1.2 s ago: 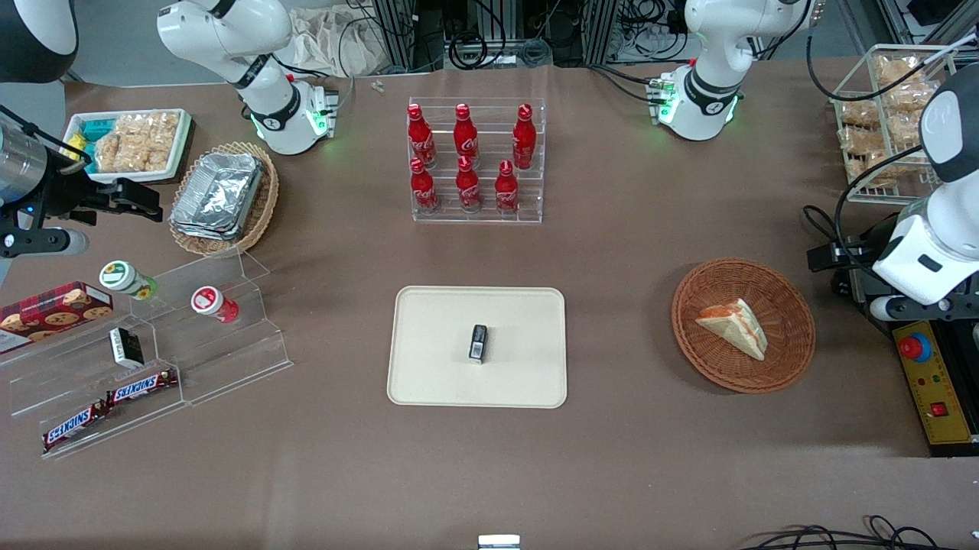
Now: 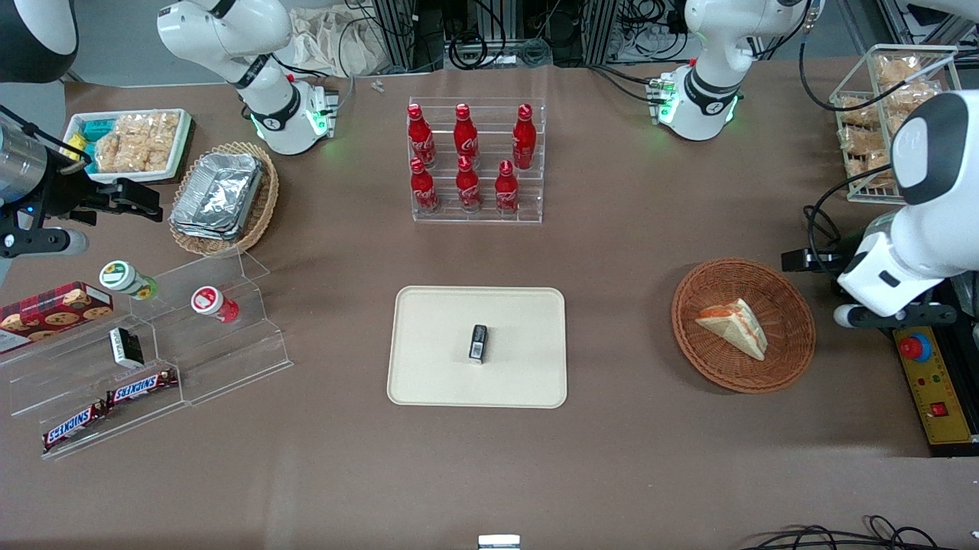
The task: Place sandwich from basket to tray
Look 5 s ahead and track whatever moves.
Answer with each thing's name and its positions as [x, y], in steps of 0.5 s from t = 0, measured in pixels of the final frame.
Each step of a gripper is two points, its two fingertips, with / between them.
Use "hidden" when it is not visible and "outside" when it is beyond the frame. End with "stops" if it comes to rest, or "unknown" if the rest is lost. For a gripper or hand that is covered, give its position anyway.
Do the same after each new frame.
triangular sandwich: [736, 325] [736, 325] [736, 325] [736, 325] [736, 325] [736, 325] [736, 325] [734, 323] [733, 311] [718, 294] [653, 294]
gripper: [787, 274]/[844, 272] [766, 302]/[814, 288] [760, 337]/[790, 306] [754, 336]/[777, 303] [752, 341]/[771, 306] [744, 336]/[762, 302] [739, 333]/[756, 302] [739, 326]/[746, 313] [737, 311]/[743, 303] [735, 291]/[741, 285] [647, 267]/[654, 265]

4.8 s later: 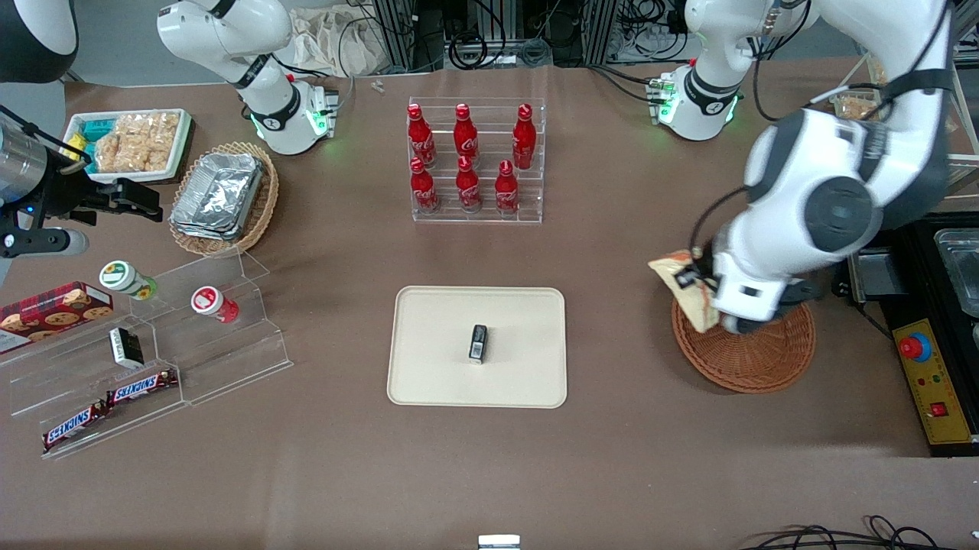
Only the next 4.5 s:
triangular sandwich: [687, 287] [611, 302] [566, 327] [546, 331] stops
gripper: [689, 276]/[697, 272] [605, 277]/[612, 276] [557, 310]/[564, 310] [545, 321]/[552, 321] [538, 323]/[559, 323] [527, 324]/[568, 322] [534, 319]/[576, 312] [606, 287]/[656, 282] [721, 269]/[778, 274] [793, 264]/[856, 272]

